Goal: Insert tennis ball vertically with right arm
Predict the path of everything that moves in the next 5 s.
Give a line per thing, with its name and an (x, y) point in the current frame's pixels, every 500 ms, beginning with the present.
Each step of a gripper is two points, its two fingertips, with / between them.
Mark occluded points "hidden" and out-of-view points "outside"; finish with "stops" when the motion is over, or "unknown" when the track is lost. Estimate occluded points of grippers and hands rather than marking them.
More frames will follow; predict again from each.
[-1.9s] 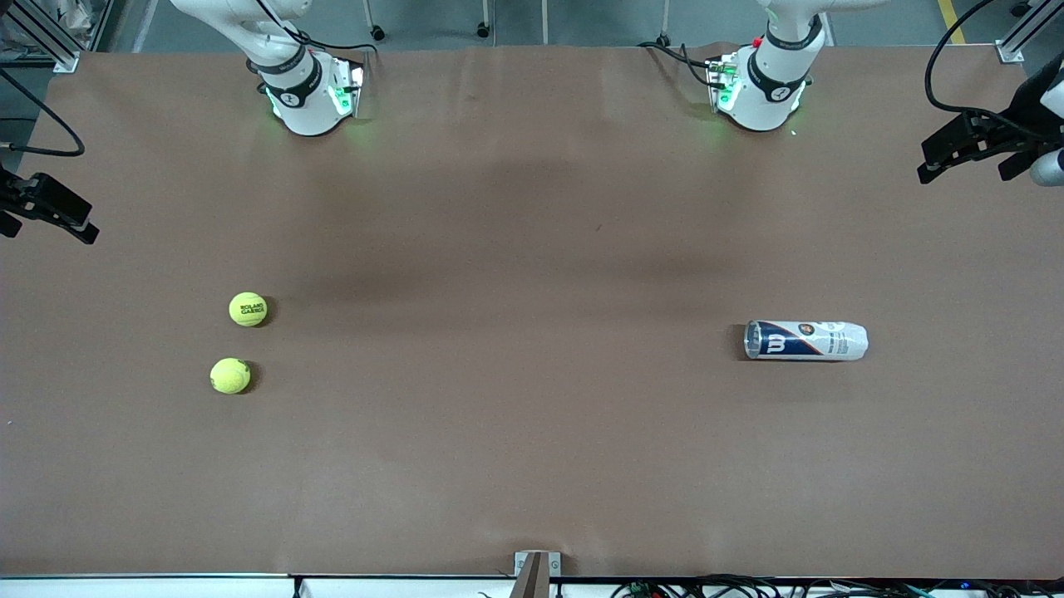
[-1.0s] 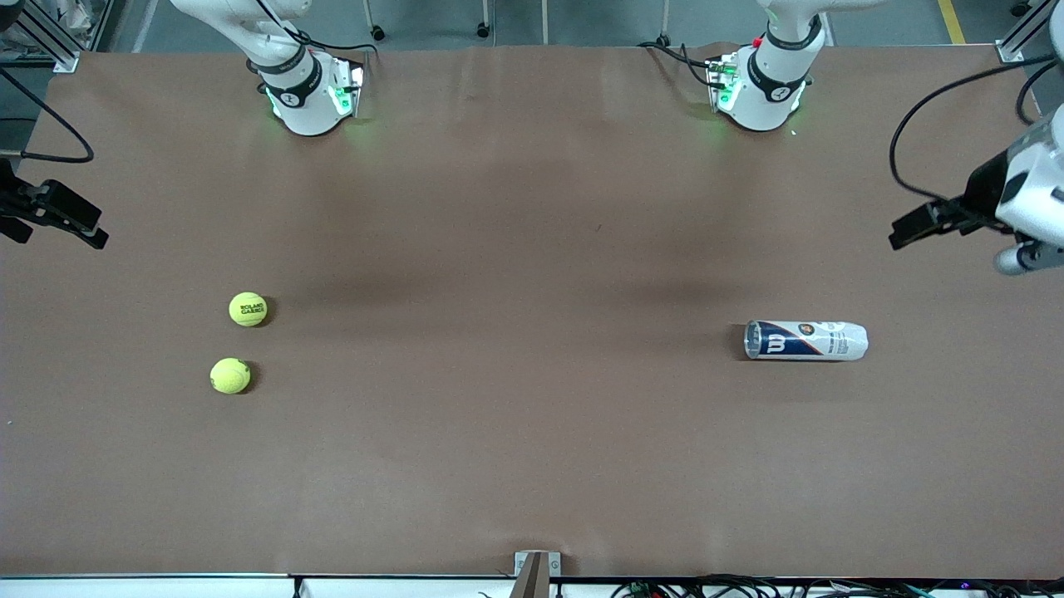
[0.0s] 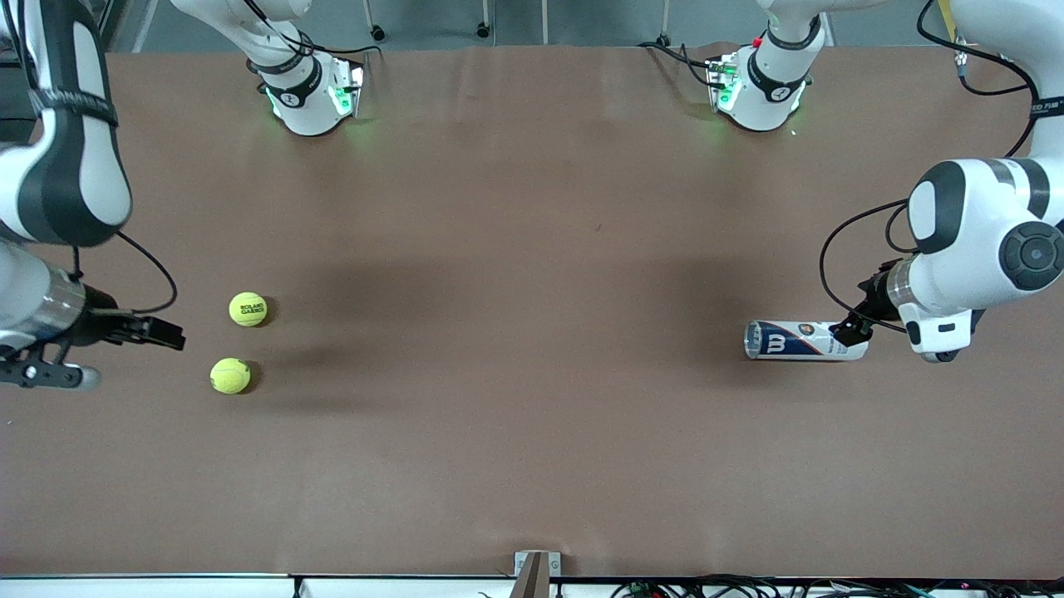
yellow tennis ball: (229, 375) (229, 375) (229, 375) (229, 375) (229, 375) (229, 375) (231, 375) (252, 352) (285, 313) (316, 284) (335, 284)
white and blue tennis ball can: (806, 341) (806, 341) (806, 341) (806, 341) (806, 341) (806, 339) (805, 337) (805, 336) (806, 338) (799, 344) (733, 353)
robot's left gripper: (834, 331)/(860, 291) (821, 353)/(840, 313) (819, 362)/(829, 320) (806, 367)/(810, 324) (804, 364)/(807, 322) (807, 362)/(811, 320) (799, 359)/(805, 318) (801, 357)/(807, 318) (803, 353)/(808, 320) (803, 363)/(807, 331) (736, 380)/(738, 346)
robot's right gripper: (123, 338)/(179, 344) (161, 367)/(211, 369) (182, 376)/(227, 376) (193, 374)/(237, 374) (201, 373)/(244, 374) (206, 376)/(247, 376) (215, 376)/(245, 376) (226, 364)/(258, 362) (245, 309)/(284, 309) (306, 277)/(345, 280) (318, 282)/(356, 286)

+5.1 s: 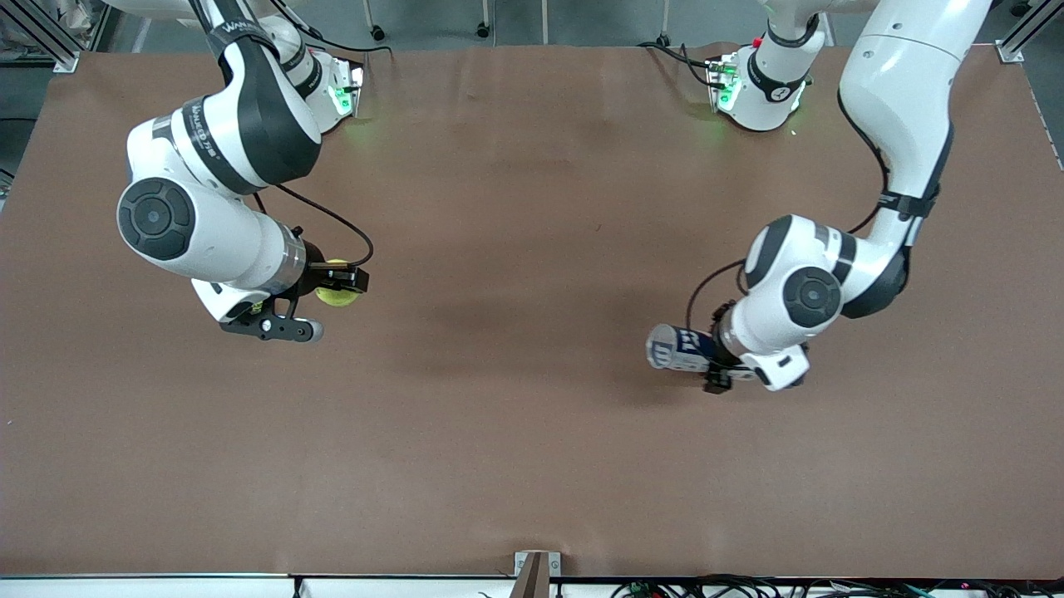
yellow tennis ball: (338, 284) (366, 283) (412, 283) (449, 286) (451, 297) (452, 304) (452, 308) (465, 310) (478, 315) (487, 320) (493, 324)
white and blue tennis ball can: (707, 352) (606, 342) (557, 339) (521, 337) (508, 335) stops
robot's left gripper: (706, 376)/(710, 342) (601, 362)/(607, 328) (540, 359)/(543, 324) (514, 365)/(514, 330) (500, 362)/(498, 330) (483, 350)/(480, 317) (483, 351)/(480, 319) (494, 357)/(490, 325) stops
robot's right gripper: (322, 282)/(359, 286) (351, 279)/(385, 286) (412, 276)/(444, 286) (436, 280)/(468, 291) (437, 291)/(469, 301) (444, 304)/(476, 314) (438, 305)/(471, 316) (453, 303)/(486, 313) (462, 310)/(494, 319) (477, 313)/(509, 321) (466, 311)/(512, 323)

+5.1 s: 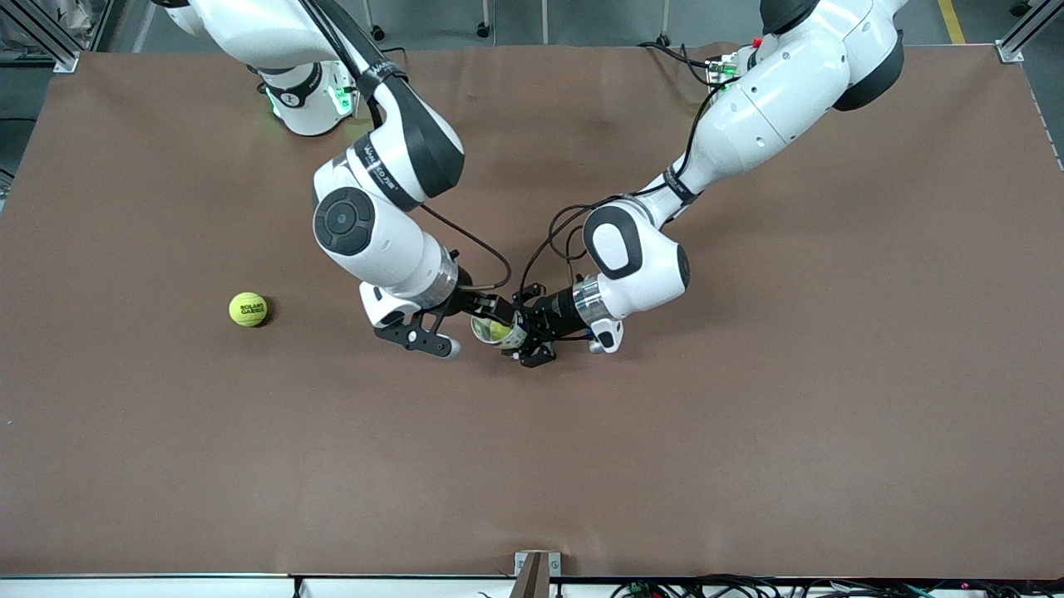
yellow tennis ball: (248, 309) (248, 309) (248, 309) (248, 309) (248, 309) (248, 309) (248, 309) (262, 305) (305, 295) (348, 284) (421, 290)
robot's right gripper: (459, 308)/(506, 320) (347, 283)/(399, 295) (237, 267)/(288, 271) (200, 280)/(245, 280) (201, 302)/(244, 303) (214, 311)/(256, 312) (227, 310)/(260, 311) (232, 310)/(260, 310) (223, 290)/(255, 289) (300, 277)/(337, 281) (410, 285)/(444, 296)

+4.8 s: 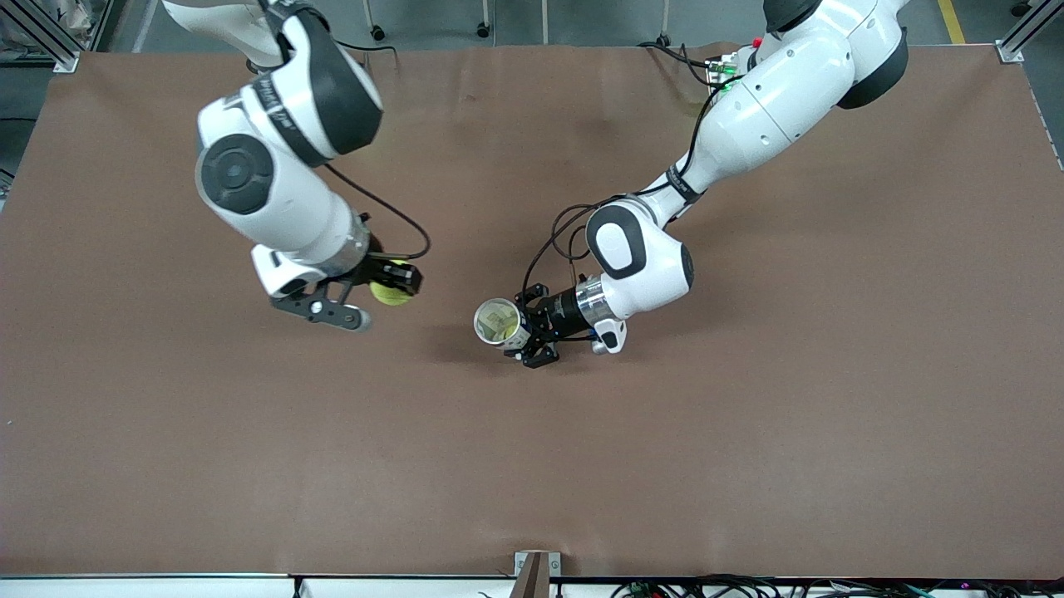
yellow tennis ball: (392, 284) (461, 299) (481, 310) (487, 320) (494, 325) (500, 327) (506, 329) (503, 324) (499, 318) stops
robot's right gripper: (375, 280)/(411, 289) (444, 294)/(477, 305) (465, 305)/(498, 316) (470, 315)/(502, 325) (467, 316)/(507, 329) (455, 310)/(502, 325) (356, 249)/(410, 267) (209, 210)/(265, 218) (106, 224)/(170, 221) (87, 232)/(155, 230) (60, 235)/(133, 233)

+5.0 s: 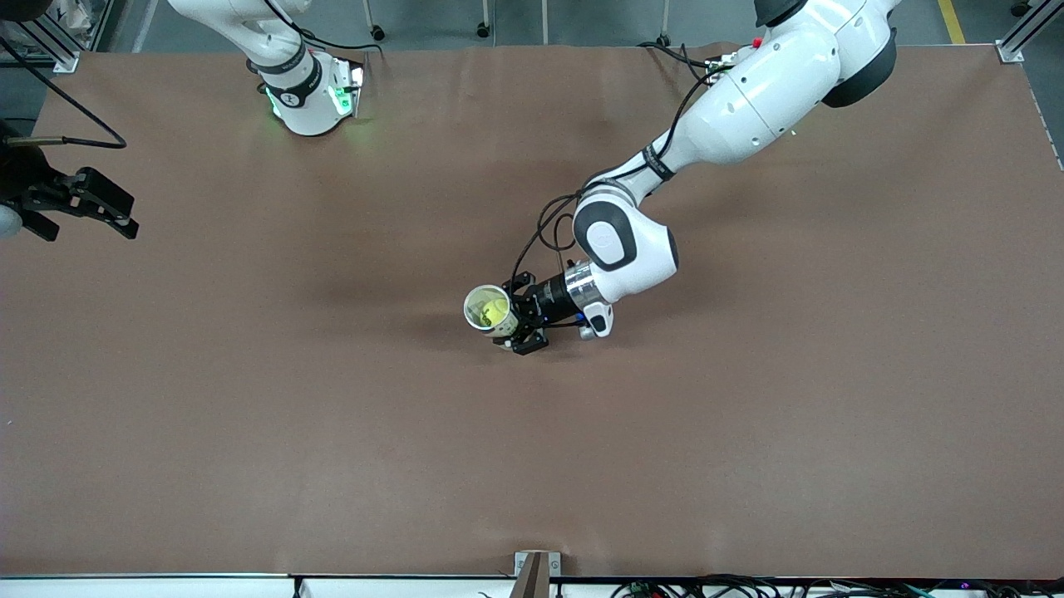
robot's left gripper: (492, 344)/(487, 313) (492, 344)/(487, 313) (490, 342)/(484, 310) (491, 343)/(484, 309) (494, 347)/(486, 305) (495, 348)/(487, 305) (500, 344)/(492, 303) (512, 347)/(504, 306) (524, 342)/(518, 302) (529, 345)/(523, 305) (580, 358)/(583, 323)

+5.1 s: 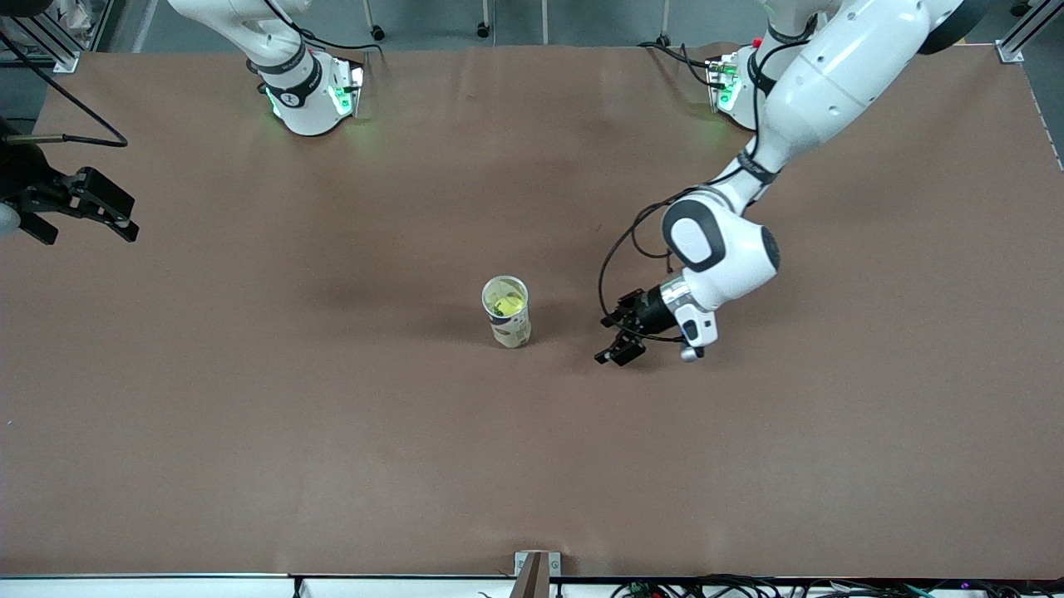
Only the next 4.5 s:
robot's left gripper: (598, 360)/(603, 327) (674, 359)/(693, 333) (748, 366)/(778, 342) (810, 342)/(857, 323) (837, 317)/(891, 308) (813, 294)/(872, 289) (832, 274)/(894, 273) (847, 240)/(913, 240) (866, 214)/(934, 216) (869, 203)/(939, 206)

